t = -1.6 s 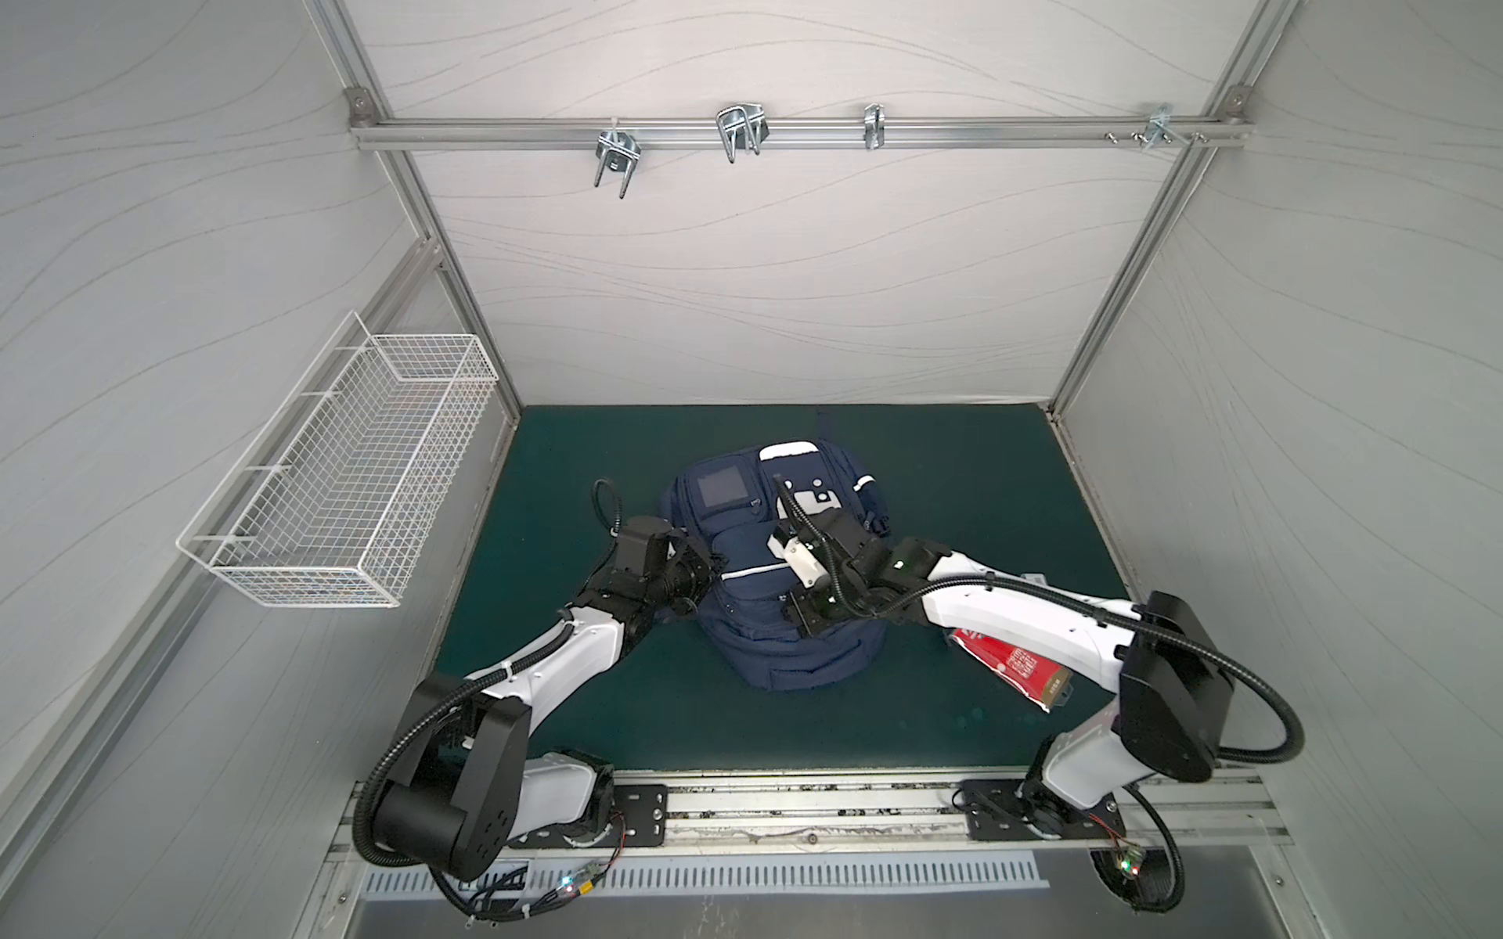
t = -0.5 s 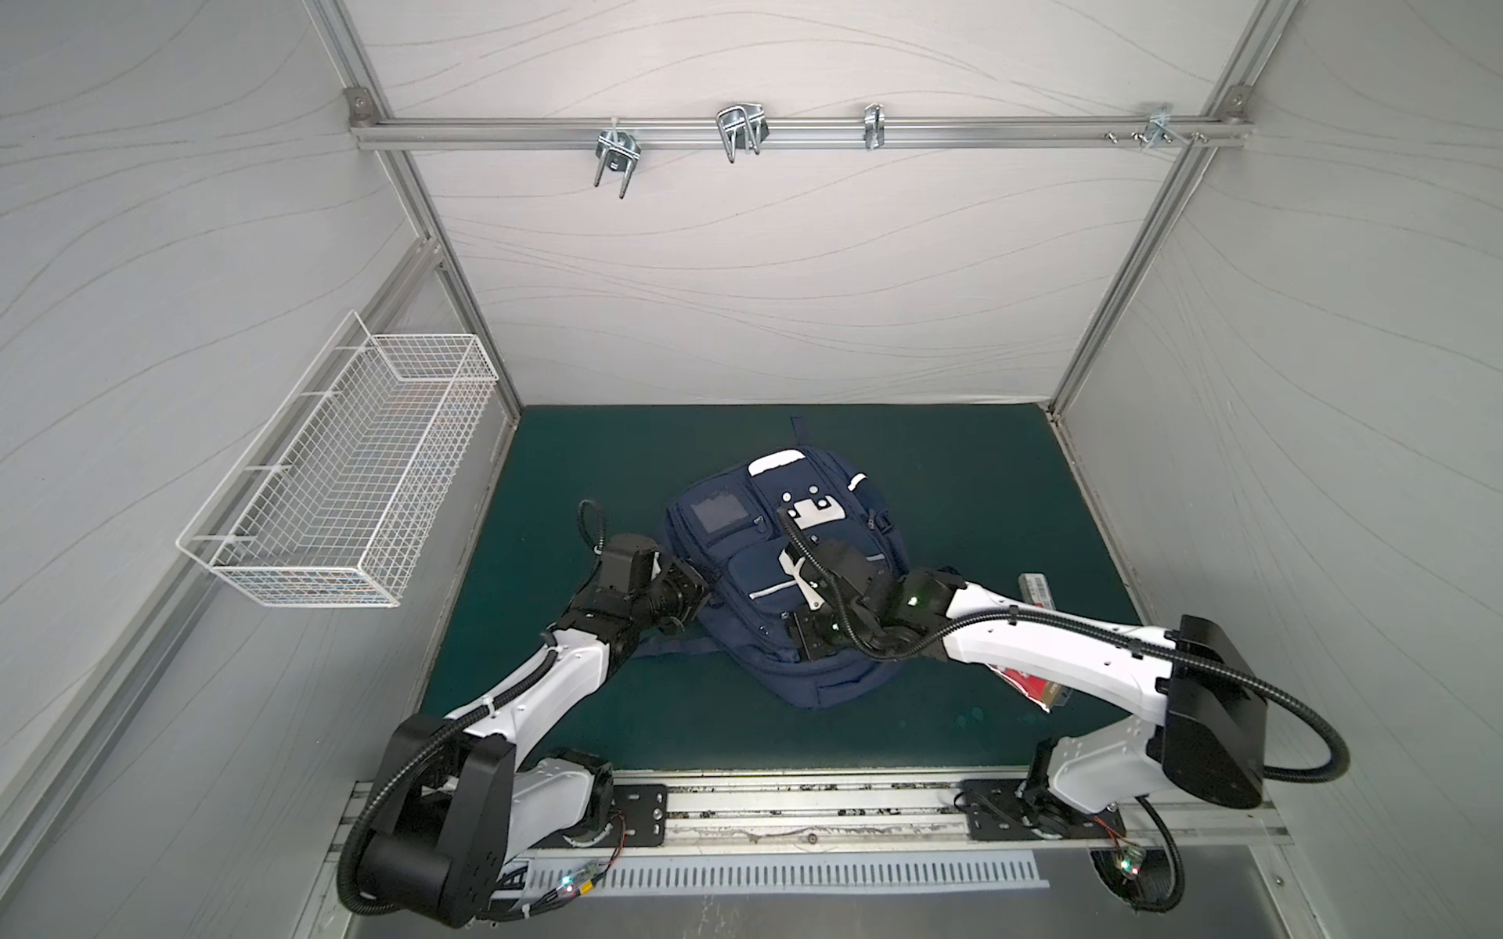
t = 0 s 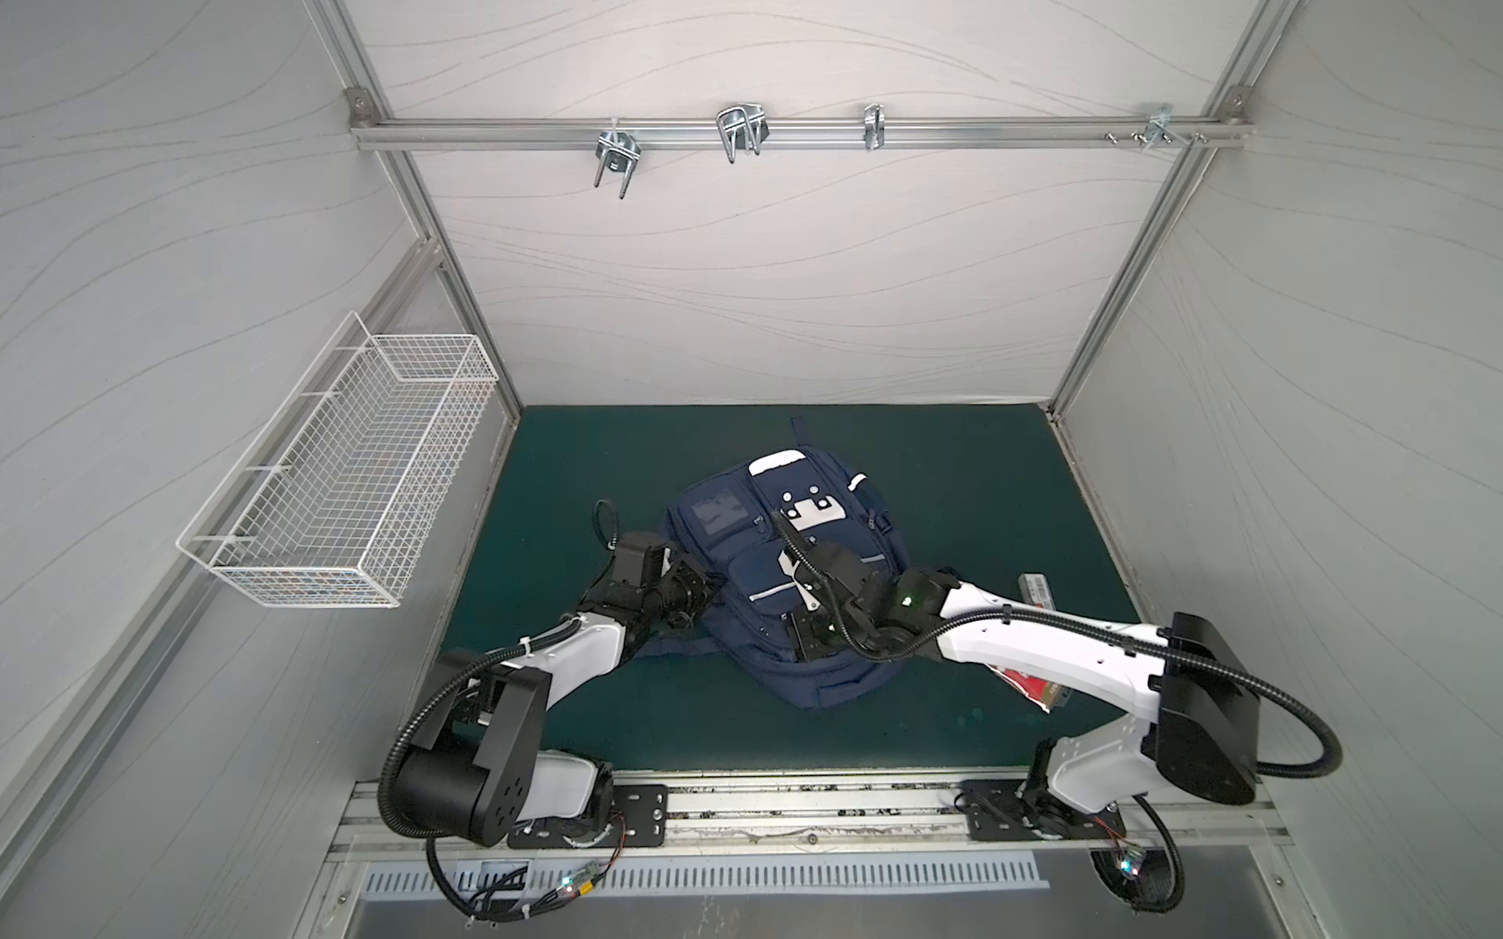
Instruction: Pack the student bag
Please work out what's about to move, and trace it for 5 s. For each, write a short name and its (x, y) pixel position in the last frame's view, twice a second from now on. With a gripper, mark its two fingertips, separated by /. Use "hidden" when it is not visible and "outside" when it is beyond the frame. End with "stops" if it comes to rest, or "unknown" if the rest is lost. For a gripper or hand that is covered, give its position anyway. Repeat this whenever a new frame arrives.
small clear plastic case: (1043, 610) (1043, 610) (1043, 610) (1043, 610) hidden hidden hidden hidden (1043, 615) (1036, 611) (1008, 594)
left gripper: (716, 587)/(712, 601) (712, 600)/(707, 613) (706, 606)/(701, 617) (698, 594)/(693, 606) (715, 565)/(712, 584) (770, 579)/(765, 601) (801, 612)/(791, 628) (796, 598)/(785, 613) (775, 584)/(766, 596) (765, 582)/(758, 593) (761, 582)/(754, 592)
right gripper: (794, 627)/(803, 653) (762, 627)/(774, 651) (762, 626)/(777, 652) (837, 612)/(849, 641) (961, 578)/(953, 600) (986, 583)/(977, 603) (986, 585)/(976, 606) (992, 586)/(988, 611) (1024, 582)/(1046, 623) (1018, 579)/(1050, 614) (987, 576)/(1016, 609)

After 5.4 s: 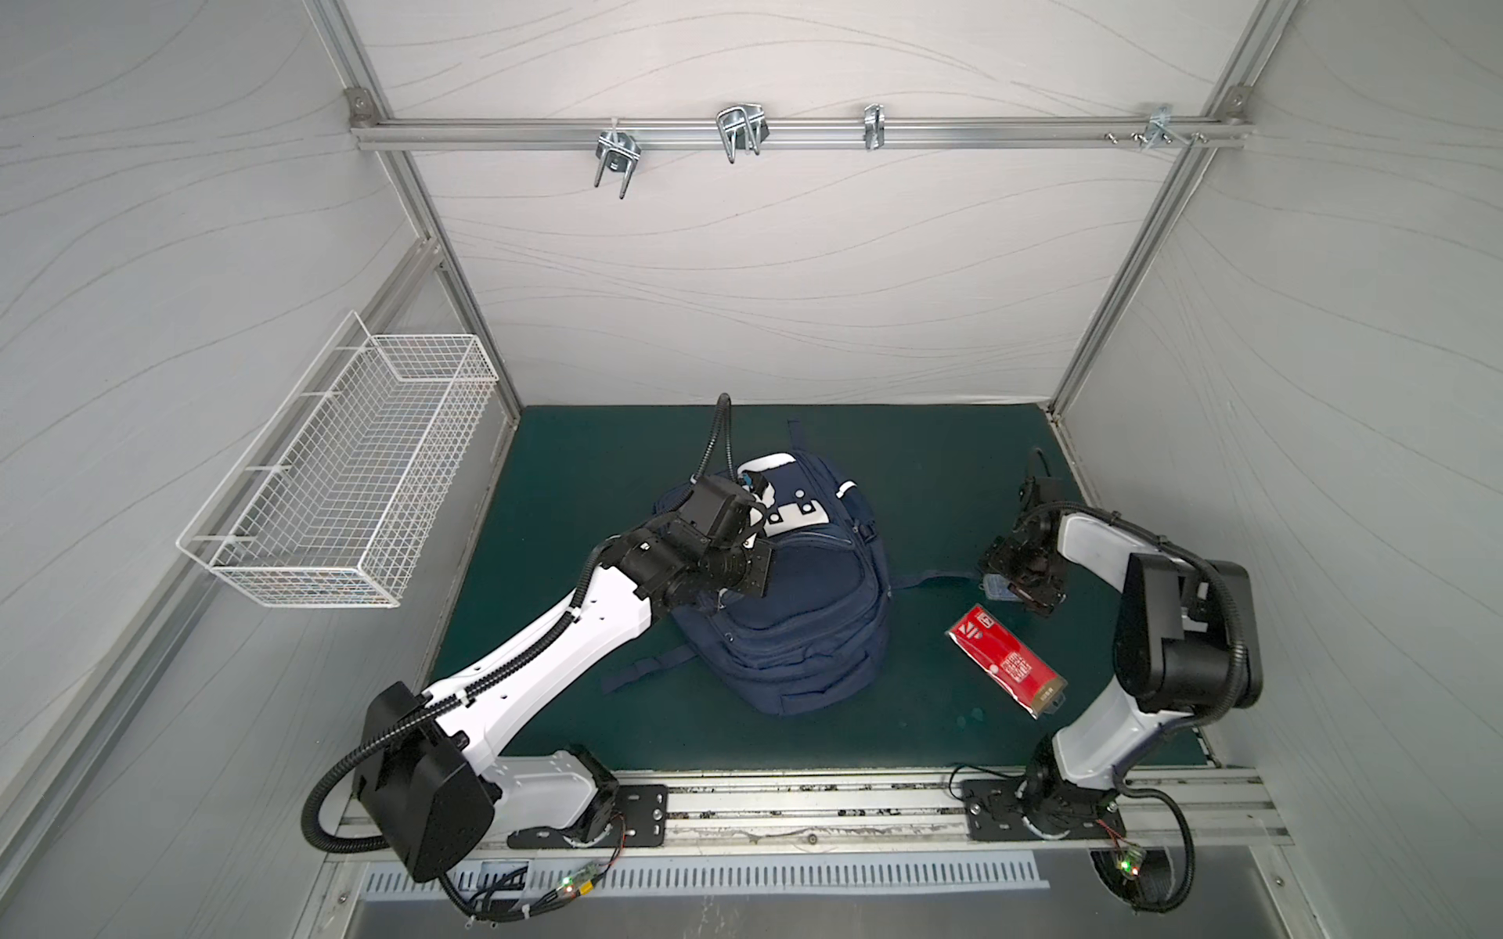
red flat packet: (1007, 660) (1007, 660) (1007, 660) (1007, 660) (1007, 660) (1007, 660) (1007, 660) (1007, 660) (1007, 661) (989, 672) (959, 688)
small clear plastic case: (1010, 587) (1015, 585) (942, 597) (871, 606) (817, 592) hidden (803, 577) stops
right gripper: (991, 568)/(1022, 603) (998, 570)/(1026, 594) (930, 598)/(952, 622) (864, 619)/(880, 641) (808, 596)/(824, 608) (784, 580)/(794, 601) (900, 582)/(911, 609) (1010, 613)/(1045, 657) (980, 608)/(1018, 652) (961, 613)/(999, 659) (951, 626)/(985, 673)

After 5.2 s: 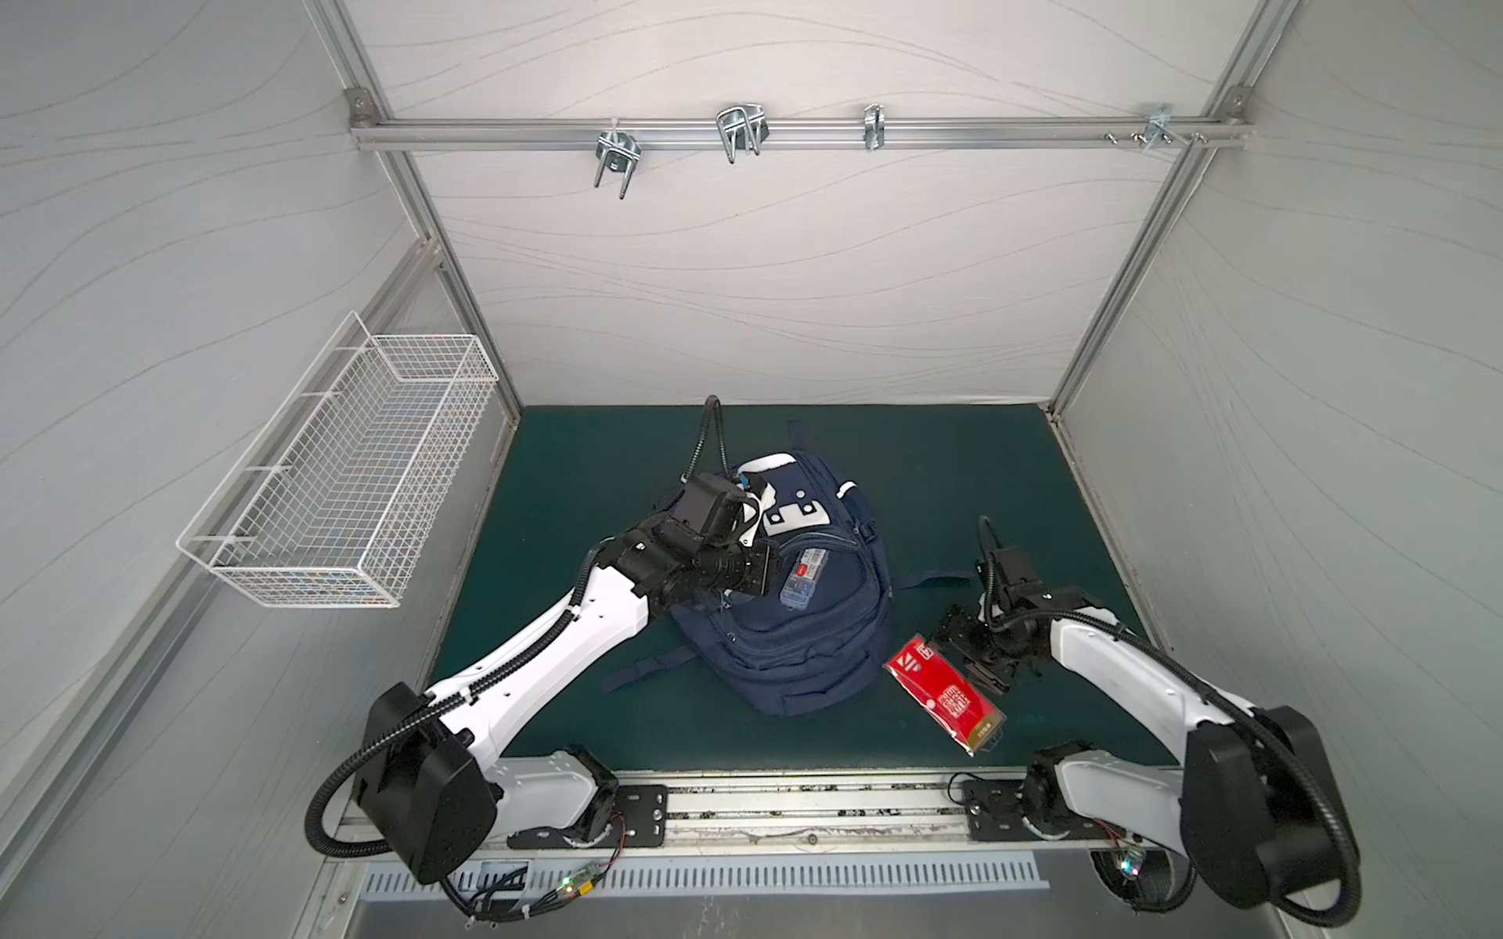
red flat packet: (946, 695) (946, 695) (946, 696) (955, 693) (966, 684) (961, 676) (937, 654) (877, 647) (834, 624) (814, 604) (805, 596)
right gripper: (946, 631)/(979, 678) (935, 676)/(968, 709) (920, 688)/(957, 712) (918, 686)/(959, 702) (923, 657)/(966, 667) (909, 627)/(956, 631) (914, 608)/(937, 613) (867, 599)/(881, 604) (819, 576)/(833, 585) (819, 578)/(830, 594) (848, 607)/(853, 632)

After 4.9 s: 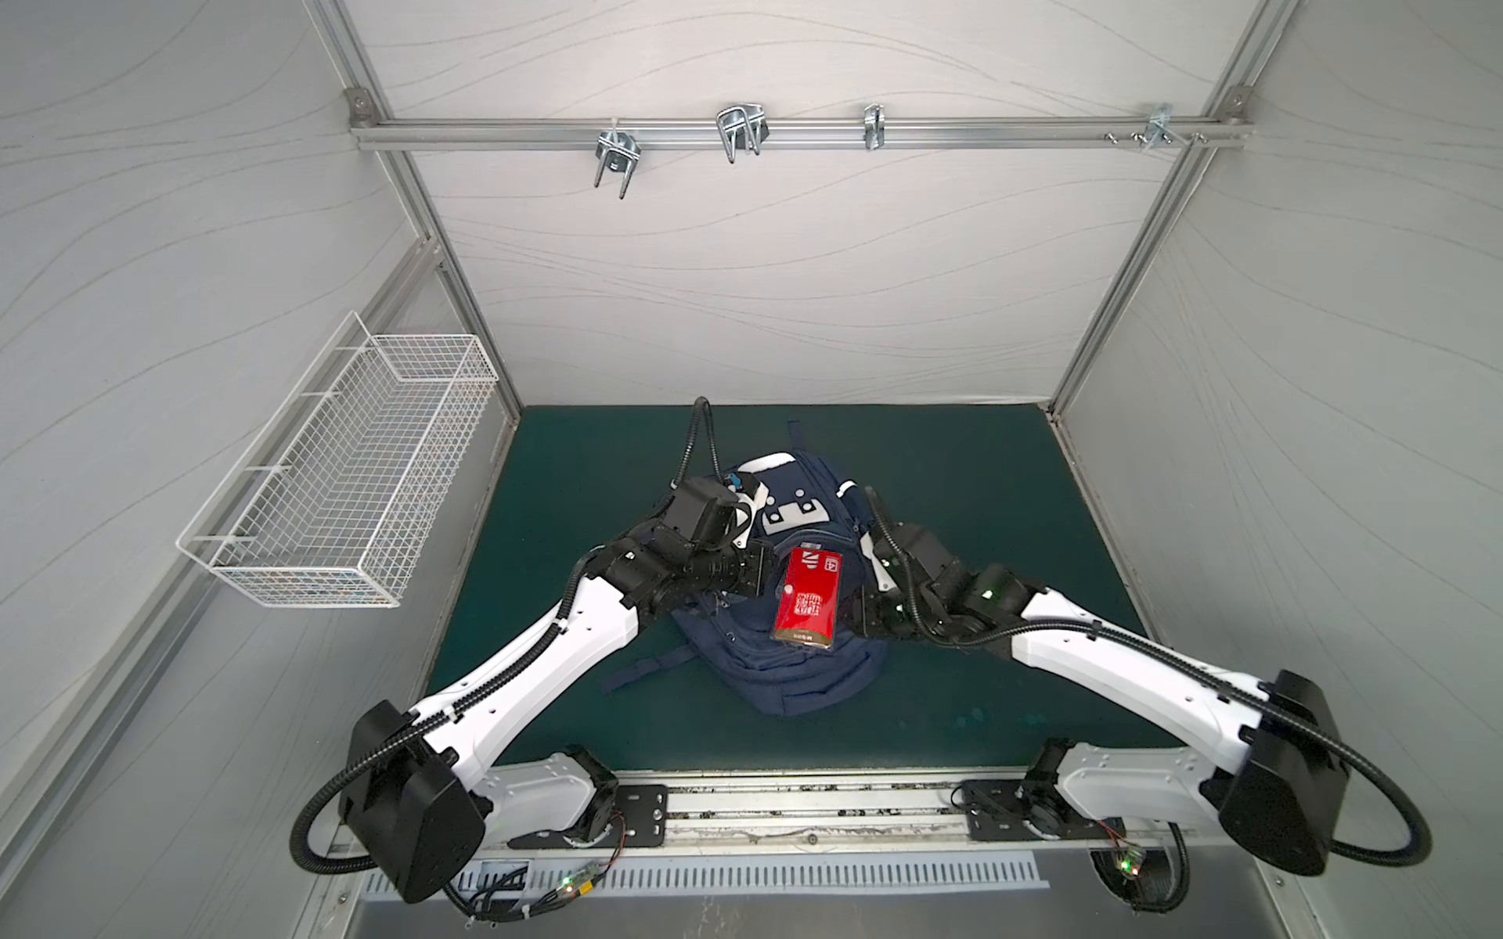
red flat packet: (808, 596) (794, 596) (773, 577) (789, 566) hidden hidden hidden hidden hidden hidden hidden
left gripper: (756, 582)/(749, 592) (756, 582)/(749, 592) (756, 582)/(749, 592) (759, 582)/(751, 592) (727, 589)/(720, 602) (703, 594)/(696, 611) (704, 592)/(694, 612) (698, 583)/(689, 606) (712, 585)/(705, 605) (720, 595)/(715, 607) (721, 594)/(716, 606)
right gripper: (855, 606)/(860, 631) (822, 610)/(827, 636) (780, 582)/(787, 606) (805, 594)/(815, 620) (785, 634)/(794, 659) (768, 667)/(777, 690) (768, 667)/(778, 690) (770, 669)/(780, 690) (766, 668)/(776, 689) (736, 656)/(744, 674) (703, 627)/(710, 644)

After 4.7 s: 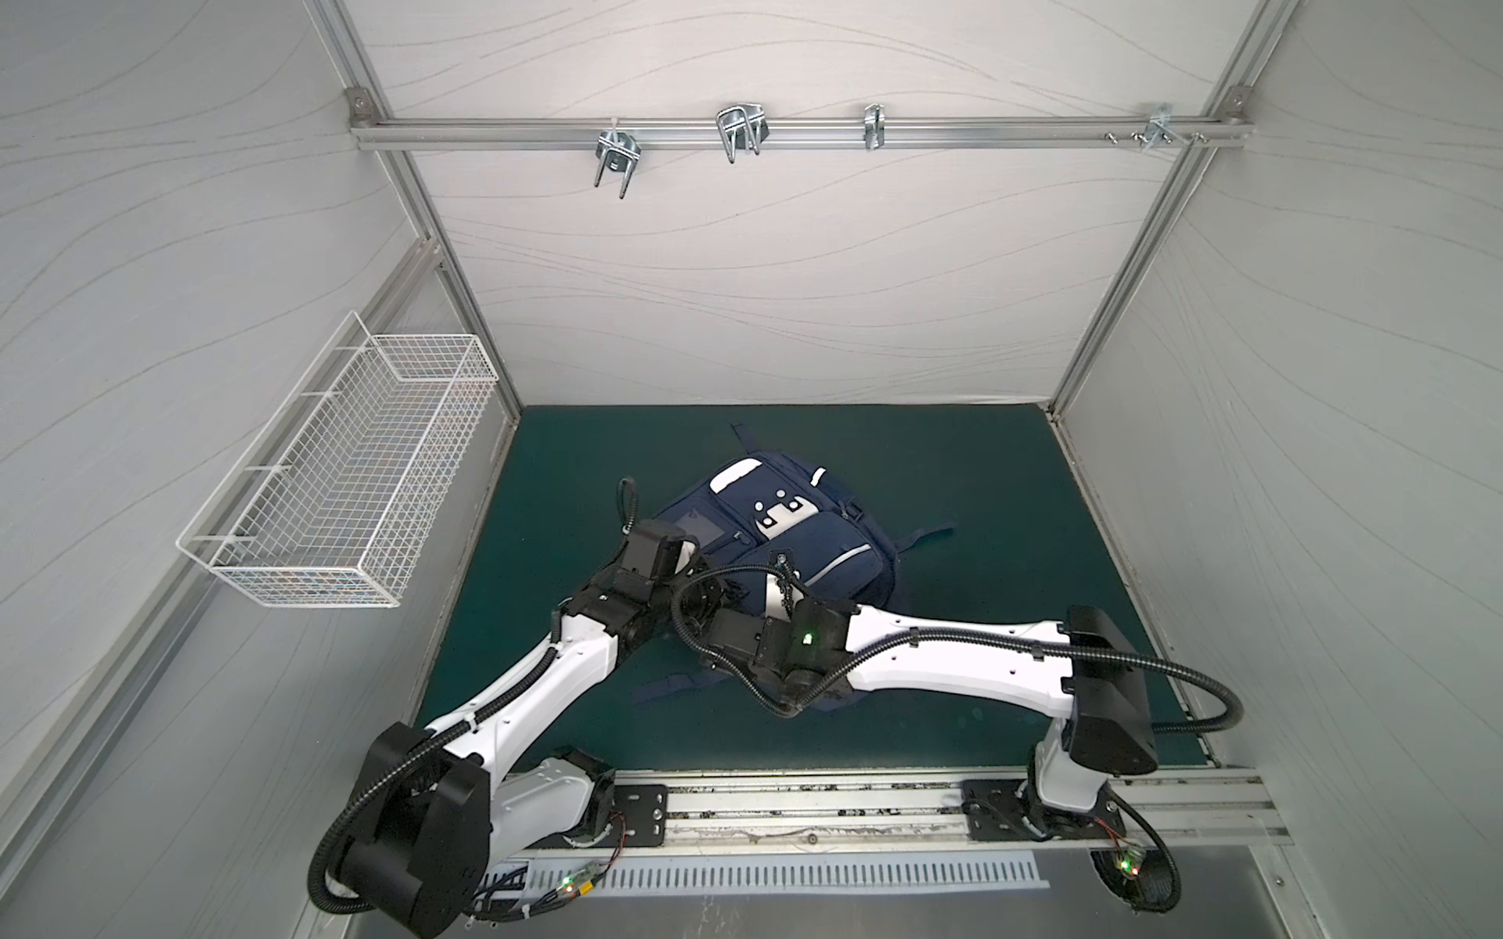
left gripper: (721, 594)/(716, 606) (721, 594)/(716, 606) (723, 596)/(718, 608) (750, 598)/(743, 610) (754, 599)/(747, 610) (752, 599)/(745, 610) (753, 599)/(746, 610) (752, 599)/(745, 610) (749, 599)/(742, 610) stops
right gripper: (705, 641)/(712, 657) (702, 615)/(709, 631) (708, 605)/(716, 621) (801, 638)/(808, 656) (805, 660)/(814, 680) (759, 642)/(767, 661) (760, 653)/(768, 673) (783, 671)/(792, 692) (764, 651)/(773, 671) (751, 641)/(760, 660) (770, 642)/(778, 662)

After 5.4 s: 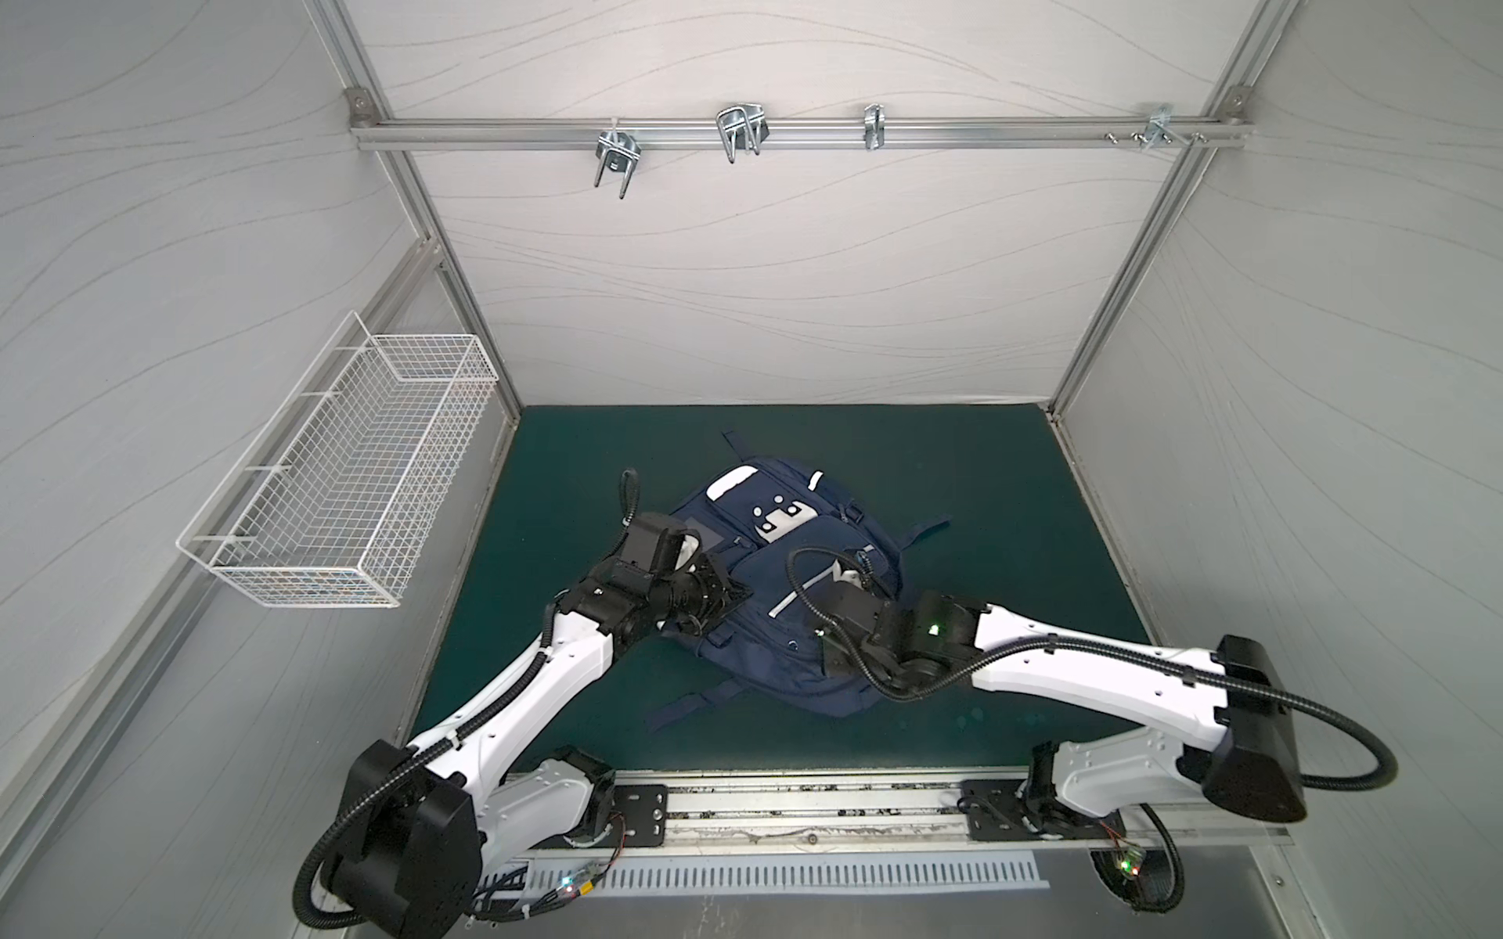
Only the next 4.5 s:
left gripper: (730, 599)/(719, 624) (709, 557)/(699, 579) (696, 558)/(682, 585) (719, 592)/(699, 622) (726, 592)/(703, 625) (720, 573)/(692, 610) (725, 567)/(694, 607) (747, 583)/(715, 622) (769, 599)/(736, 637) (782, 608)/(749, 646)
right gripper: (820, 643)/(827, 667) (806, 629)/(813, 659) (774, 619)/(781, 652) (773, 621)/(781, 655) (788, 618)/(798, 653) (806, 612)/(817, 645) (817, 610)/(829, 643) (818, 613)/(829, 647) stops

